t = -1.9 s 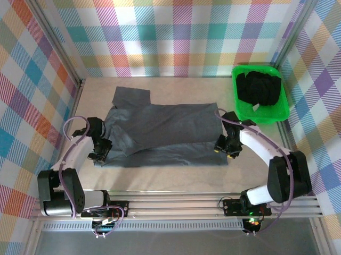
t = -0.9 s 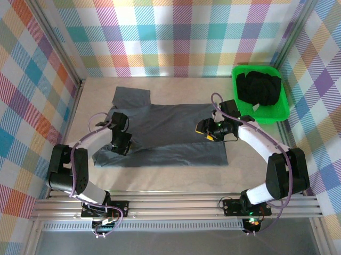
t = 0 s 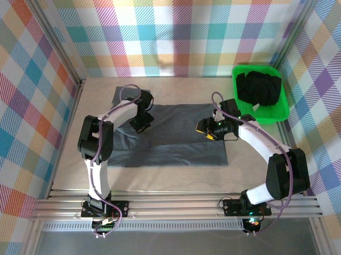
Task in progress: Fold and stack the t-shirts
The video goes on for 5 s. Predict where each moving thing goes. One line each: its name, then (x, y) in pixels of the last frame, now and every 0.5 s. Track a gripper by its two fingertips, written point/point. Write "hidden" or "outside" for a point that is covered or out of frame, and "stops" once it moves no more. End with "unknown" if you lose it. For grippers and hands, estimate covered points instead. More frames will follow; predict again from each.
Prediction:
grey t-shirt: (160, 131) (160, 131) (160, 131) (160, 131) (159, 136) (158, 142) stops
robot's left gripper: (145, 129)/(146, 129) (151, 128)/(151, 128) (138, 131)/(148, 128) (106, 161)/(110, 157) (99, 168)/(103, 163) (94, 175)/(98, 169) (103, 113)/(108, 106) (109, 95)/(114, 89) (121, 94)/(127, 89) (123, 98)/(123, 98) (122, 95)/(123, 95)
robot's right gripper: (197, 130)/(205, 134) (197, 131)/(205, 136) (200, 133)/(207, 138) (210, 149)/(217, 153) (211, 153)/(219, 156) (212, 163)/(221, 166) (199, 115)/(208, 119) (197, 110)/(205, 114) (198, 116)/(206, 120) (199, 115)/(207, 119) (210, 108)/(216, 110)

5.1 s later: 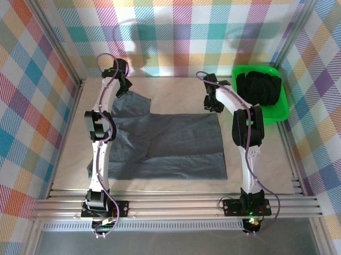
grey t-shirt: (157, 142) (157, 142) (157, 142) (157, 142) (157, 148) (158, 155) (158, 156) (159, 157) stops
robot's left gripper: (122, 92)/(122, 91) (123, 89)/(123, 89) (124, 91)/(124, 91) (117, 95)/(117, 95) (104, 121)/(104, 120) (96, 146)/(97, 145) (91, 155)/(91, 154) (97, 165)/(100, 161) (99, 145)/(102, 140) (99, 140)/(102, 135) (101, 135)/(105, 129)
robot's right gripper: (211, 109)/(217, 110) (214, 111)/(219, 112) (214, 113)/(215, 113) (216, 112)/(216, 112) (218, 116)/(218, 116) (221, 136)/(221, 136) (222, 144)/(223, 144) (224, 144)/(230, 146) (217, 147)/(219, 148) (223, 154)/(223, 154) (218, 145)/(220, 146)

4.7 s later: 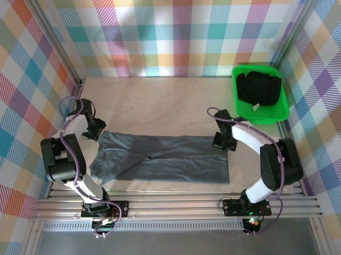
grey t-shirt: (160, 158) (160, 158) (160, 158) (160, 158) (157, 143) (155, 136) stops
robot's left gripper: (98, 137)/(102, 130) (101, 134)/(105, 129) (103, 134)/(103, 134) (100, 135)/(100, 135) (100, 129)/(100, 129) (92, 120)/(97, 114) (121, 132)/(126, 128) (121, 132)/(127, 128) (129, 138)/(134, 134) (137, 151)/(142, 148) (103, 144)/(108, 138)
robot's right gripper: (222, 148)/(222, 148) (217, 144)/(219, 144) (216, 143)/(219, 144) (211, 137)/(213, 138) (206, 129)/(208, 130) (193, 107)/(200, 110) (181, 120)/(188, 123) (181, 119)/(187, 123) (181, 119)/(187, 123) (181, 122)/(187, 126) (181, 125)/(187, 128)

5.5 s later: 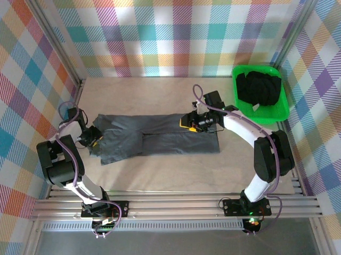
grey t-shirt: (153, 136) (153, 136) (153, 136) (154, 135) (154, 135) (156, 133) (173, 133) (182, 132) stops
robot's left gripper: (96, 142)/(100, 138) (100, 143)/(103, 141) (100, 140)/(100, 139) (94, 126)/(94, 125) (89, 131)/(93, 127) (117, 144)/(119, 142) (143, 108)/(144, 107) (168, 96)/(172, 91) (150, 124)/(156, 118) (159, 178)/(166, 175) (161, 179)/(161, 179)
robot's right gripper: (180, 125)/(186, 128) (179, 124)/(185, 127) (179, 124)/(185, 127) (179, 125)/(185, 128) (190, 122)/(196, 124) (199, 122)/(202, 122) (209, 156)/(213, 157) (186, 162)/(193, 165) (206, 158)/(215, 163) (203, 174)/(211, 177) (206, 177)/(206, 177)

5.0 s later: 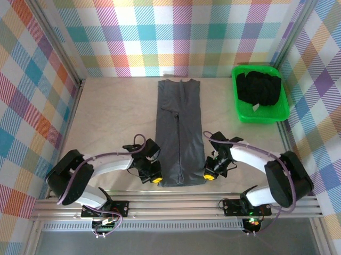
grey t-shirt: (180, 134) (178, 122) (178, 120) (178, 117) (178, 115) (178, 116) (179, 118) (179, 119) (179, 121) stops
robot's left gripper: (160, 180)/(160, 180) (157, 155)/(157, 155) (157, 120)/(160, 116) (148, 142)/(155, 132) (153, 152)/(157, 146) (159, 111)/(159, 110) (159, 129)/(159, 129) (149, 172)/(150, 172) (153, 125)/(154, 124) (157, 106)/(163, 98) (176, 141)/(183, 131)
robot's right gripper: (206, 177)/(206, 177) (201, 154)/(201, 154) (194, 117)/(197, 120) (197, 130)/(206, 137) (196, 144)/(201, 150) (196, 113)/(196, 113) (197, 131)/(197, 131) (201, 169)/(201, 169) (200, 123)/(200, 123) (196, 98)/(201, 105) (205, 112)/(211, 120)

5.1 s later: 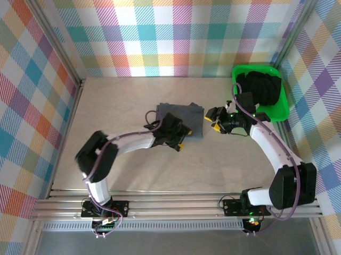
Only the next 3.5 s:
grey t-shirt: (179, 122) (179, 121) (138, 104) (114, 95) (110, 94) (108, 94) stops
robot's left gripper: (183, 144)/(189, 133) (194, 134)/(194, 132) (147, 114)/(147, 113) (122, 101)/(123, 100) (105, 108)/(112, 91) (86, 146)/(99, 129) (93, 143)/(111, 136) (96, 131)/(113, 124)
robot's right gripper: (206, 117)/(212, 124) (210, 123)/(217, 130) (210, 121)/(217, 128) (207, 118)/(214, 125) (205, 103)/(214, 113) (221, 103)/(235, 114) (232, 131)/(251, 134) (232, 121)/(250, 124)

